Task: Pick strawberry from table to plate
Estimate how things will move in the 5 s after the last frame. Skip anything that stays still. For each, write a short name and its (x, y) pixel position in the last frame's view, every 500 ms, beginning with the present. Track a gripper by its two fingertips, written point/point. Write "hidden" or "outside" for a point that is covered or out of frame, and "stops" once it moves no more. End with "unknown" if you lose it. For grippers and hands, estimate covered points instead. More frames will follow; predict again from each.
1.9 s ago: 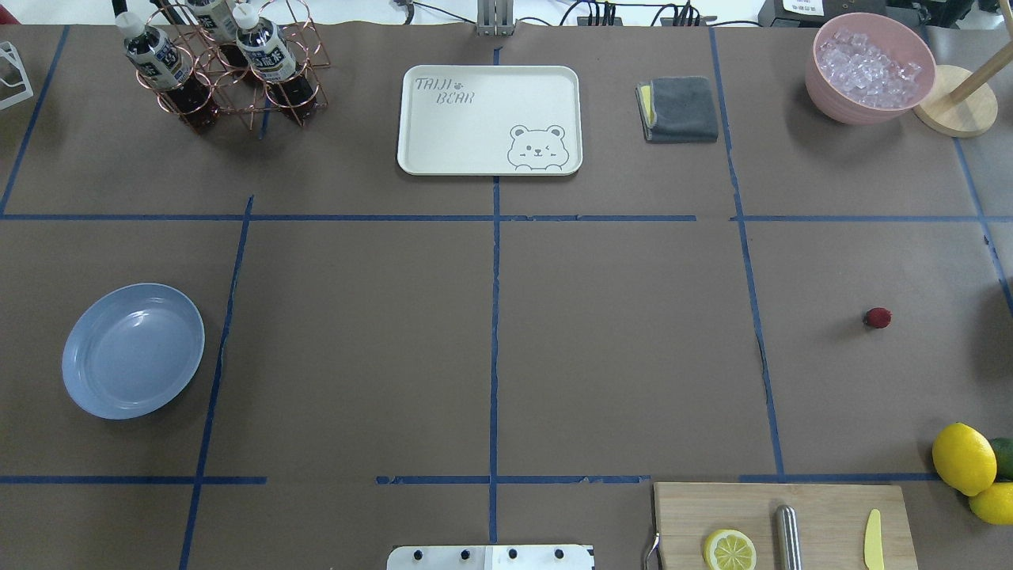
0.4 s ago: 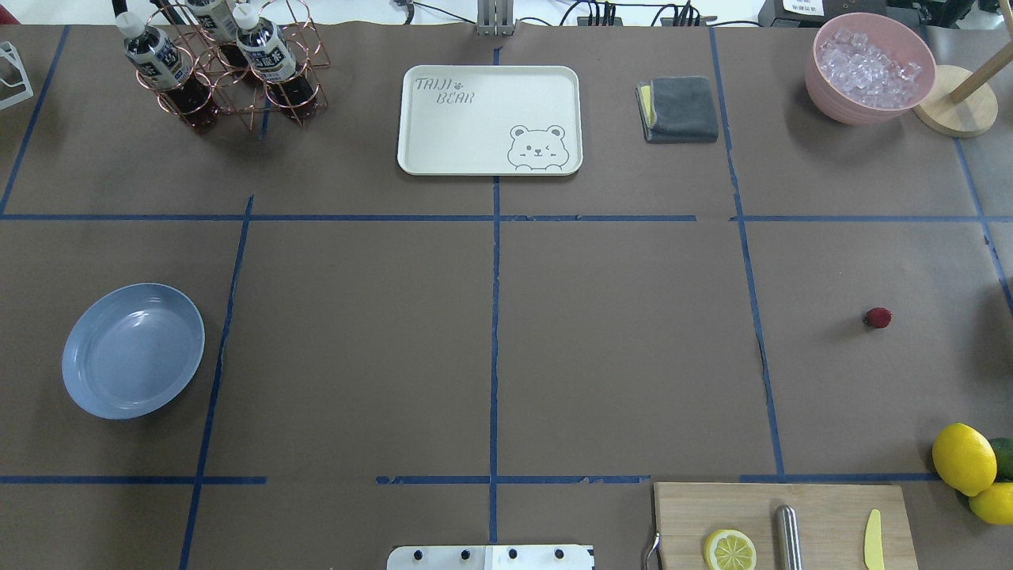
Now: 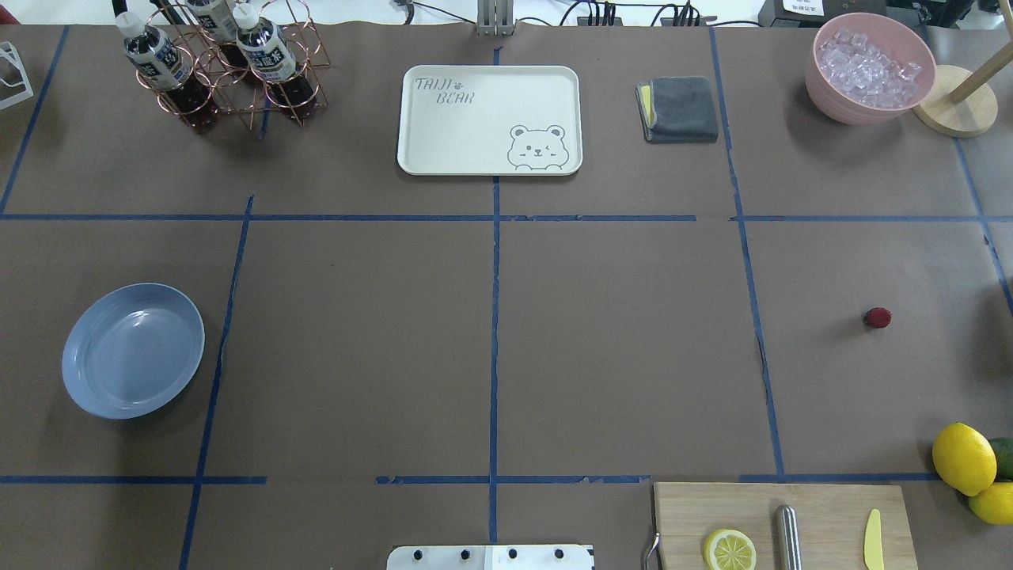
blue plate: (133, 350) (133, 350) (133, 350) (133, 350) (133, 350) (134, 349) (133, 359) (223, 333) (327, 301) (432, 268) (468, 297)
robot's left gripper: outside outside/(36, 326) (46, 338)/(96, 333) (61, 342)/(100, 338) (61, 348)/(94, 344) (75, 349)/(84, 348) (70, 361)/(73, 361) (89, 308)/(92, 307) (222, 234)/(225, 233) (364, 288)/(367, 287) (430, 339)/(433, 338)

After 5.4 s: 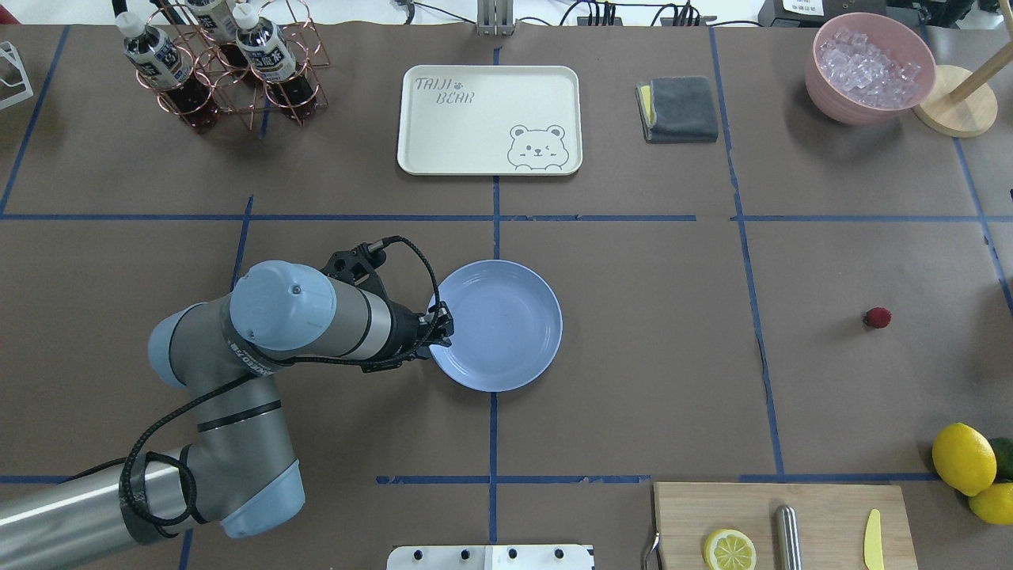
red strawberry: (877, 318) (877, 318) (877, 318) (877, 318) (877, 318) (877, 318) (868, 311) (860, 304) (843, 292) (712, 275) (570, 293)
robot's left gripper: (426, 349)/(444, 338) (363, 295)/(420, 269) (313, 234)/(373, 209) (305, 225)/(366, 200) (304, 225)/(365, 200) (305, 223)/(366, 199) (306, 222)/(367, 197) (306, 222)/(367, 196) (264, 186)/(328, 163) (156, 152)/(226, 146) (20, 142)/(96, 155)
robot's right gripper: outside (952, 228)/(1011, 230) (892, 285)/(951, 284) (852, 311)/(907, 310) (845, 311)/(895, 310) (851, 314)/(901, 313) (859, 318)/(906, 317) (869, 317)/(889, 317) (836, 294)/(856, 294) (706, 262)/(726, 263) (553, 295)/(575, 296)

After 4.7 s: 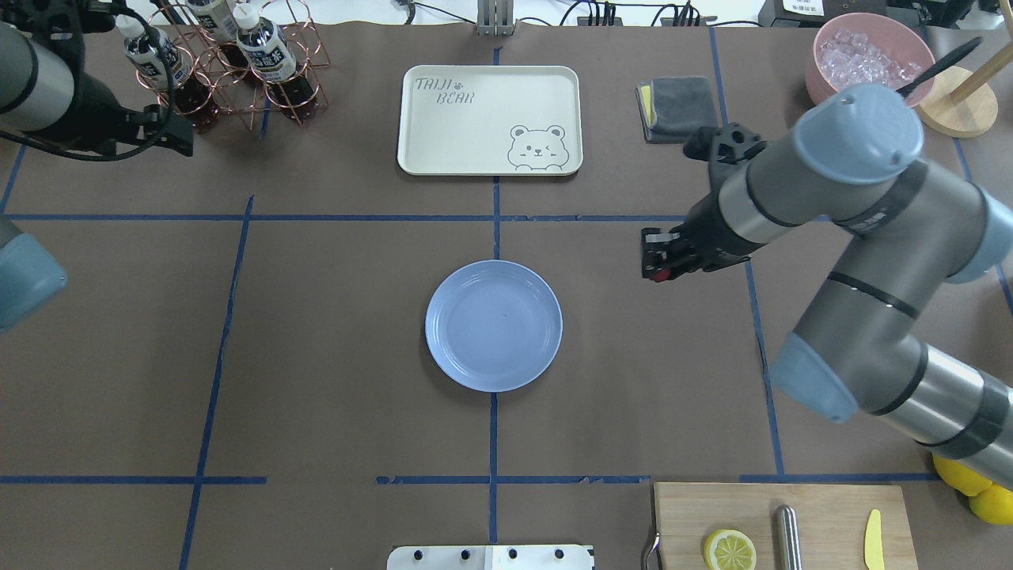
red strawberry: (663, 271) (530, 302) (493, 313) (494, 317) stops
robot's left gripper: (107, 148)/(179, 149) outside/(70, 158) outside/(58, 163) outside/(59, 164) outside/(61, 164) outside/(61, 163) outside/(55, 162) outside outside outside outside
robot's right gripper: (644, 272)/(665, 274) (515, 304)/(537, 305) (481, 313)/(503, 313) (487, 318)/(508, 317) (488, 320)/(511, 319) (469, 310)/(526, 311) (551, 267)/(619, 264) (779, 208)/(848, 194) outside outside outside

